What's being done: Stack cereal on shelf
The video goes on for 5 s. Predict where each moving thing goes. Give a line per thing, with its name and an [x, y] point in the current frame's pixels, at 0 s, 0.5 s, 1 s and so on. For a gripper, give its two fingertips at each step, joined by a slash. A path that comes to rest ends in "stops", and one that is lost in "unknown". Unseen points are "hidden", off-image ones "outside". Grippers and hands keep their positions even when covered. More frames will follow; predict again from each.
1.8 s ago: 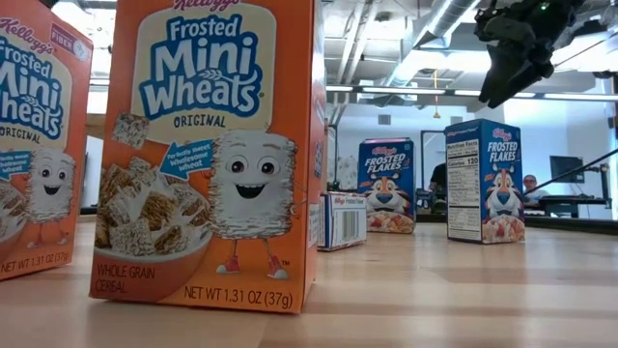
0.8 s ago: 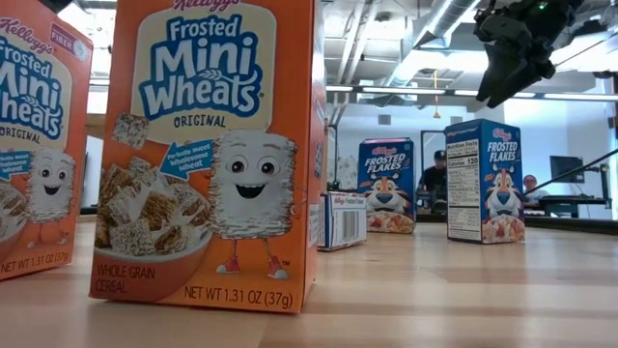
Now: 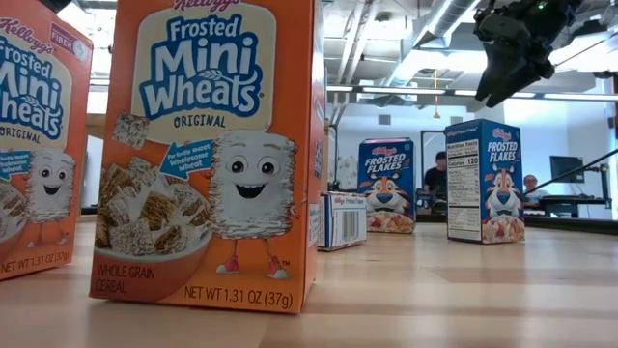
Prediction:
robot's left gripper: [239, 91]/[236, 88] [241, 91]/[238, 88] [241, 92]/[237, 88] [243, 92]/[240, 87] [240, 79]/[237, 76] [238, 13]/[235, 3] outside outside outside outside outside
robot's right gripper: [476, 100]/[488, 107] [476, 100]/[488, 107] [476, 100]/[488, 107] [476, 100]/[488, 108] [476, 100]/[488, 108] [476, 100]/[488, 107] [477, 99]/[488, 108] [480, 96]/[488, 105] [482, 95]/[489, 105] [482, 95]/[489, 105] [485, 92]/[490, 102]

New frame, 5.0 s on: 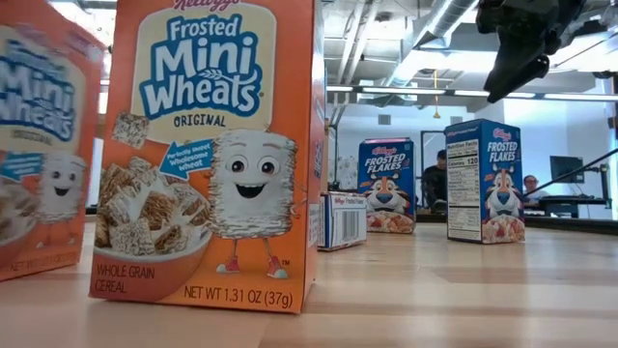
orange Mini Wheats box: [27, 138] [45, 127] [56, 121] hidden hidden hidden hidden hidden hidden hidden hidden
orange Mini Wheats box: [210, 139] [210, 139] [218, 140] [237, 142] [252, 143] stops
robot's left gripper: outside [2, 35]/[57, 31] outside outside outside outside outside [213, 26]/[211, 22] [214, 61]/[210, 56] [223, 78]/[218, 75] [224, 83]/[218, 80]
robot's right gripper: [485, 92]/[490, 102] [488, 89]/[491, 100] [488, 89]/[490, 100] [487, 89]/[490, 100] [484, 87]/[487, 99] [483, 86]/[485, 98] [476, 85]/[481, 97] [470, 93]/[479, 103] [468, 100]/[481, 108] stops

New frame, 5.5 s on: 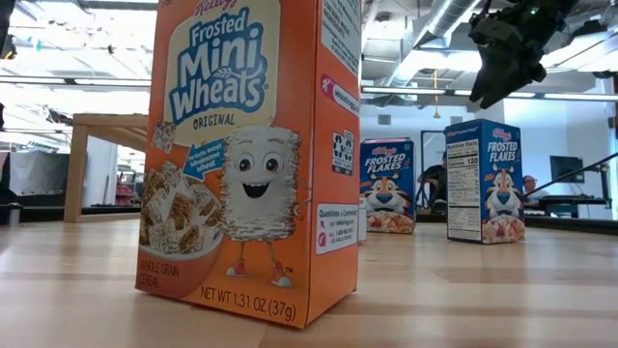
orange Mini Wheats box: [252, 143] [252, 143] [252, 143] [252, 143] [252, 143] [252, 143] [252, 143] [253, 143] [255, 142] [265, 142] [258, 110]
robot's left gripper: [223, 83]/[217, 81] [227, 82]/[220, 82] [227, 78]/[220, 80] [204, 56]/[205, 57] [181, 62]/[184, 57] outside outside outside [312, 57]/outside [294, 121]/[219, 61] [295, 117]/[248, 75]
robot's right gripper: [470, 102]/[481, 108] [470, 101]/[481, 108] [470, 102]/[481, 108] [470, 102]/[482, 108] [471, 102]/[482, 109] [472, 100]/[480, 107] [474, 95]/[480, 104] [475, 115]/[479, 121] [480, 113]/[482, 121] stops

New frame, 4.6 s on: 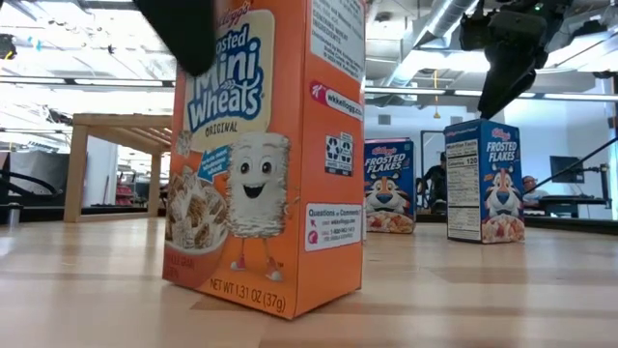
orange Mini Wheats box: [267, 142] [256, 102] [244, 61] [224, 34] [206, 62] [211, 78] [220, 89] [221, 85] [219, 91] stops
robot's left gripper: [293, 127]/[212, 59] [295, 115]/[258, 80] [280, 53]/[263, 14] [227, 21]/[227, 11] [205, 53]/[206, 50] [214, 64]/[214, 62] [223, 87]/[221, 84] [225, 76]/[223, 74] [224, 78]/[221, 74] [226, 63]/[226, 60] [200, 35]/[203, 33]
robot's right gripper: [480, 112]/[483, 120] [480, 111]/[483, 120] [480, 111]/[483, 120] [480, 111]/[483, 120] [480, 111]/[483, 120] [469, 107]/[474, 116] stops

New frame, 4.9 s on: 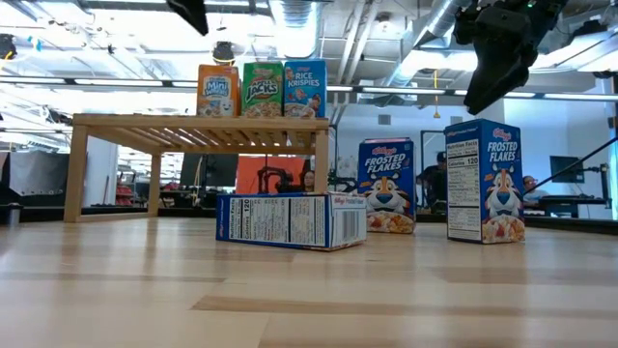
robot's left gripper: [214, 32]/[216, 30] [186, 57]/[188, 56] [196, 72]/[196, 72] [205, 82]/[205, 82] [215, 77]/[215, 77] [191, 65]/[191, 65] [201, 82]/[201, 82] [212, 87]/[212, 87] [219, 93]/[219, 93] [198, 85]/[198, 85] [188, 90]/[188, 90]

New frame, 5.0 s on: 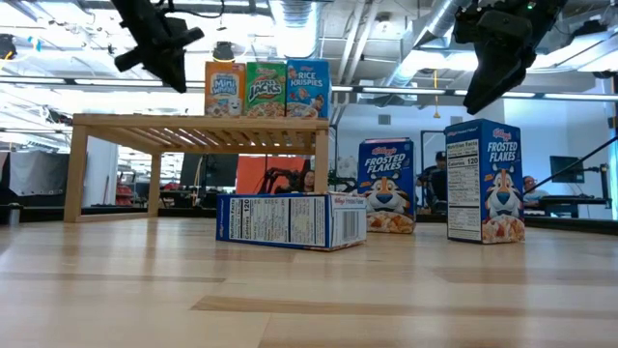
blue Frosted Flakes box: [386, 186] [386, 186] [386, 186] [386, 186] [386, 186] [384, 183] [372, 163] [351, 125] [355, 128] [350, 121] [341, 108]
robot's left gripper: [188, 90]/[188, 90] [190, 66]/[190, 66] [168, 47]/[168, 47] outside outside [242, 12]/outside [268, 19]/outside [324, 44]/[332, 20] [348, 83]/[352, 70] [345, 92]/[344, 80] [347, 95]/[345, 85]
robot's right gripper: [465, 107]/[469, 114] [465, 108]/[469, 114] [462, 107]/[466, 113] [424, 119]/[423, 124] [404, 146]/[404, 148] [398, 158]/[398, 159] [389, 141]/[388, 144] [370, 98]/[368, 103] [375, 102]/[372, 106] [371, 97]/[365, 99] [364, 83]/[358, 85]

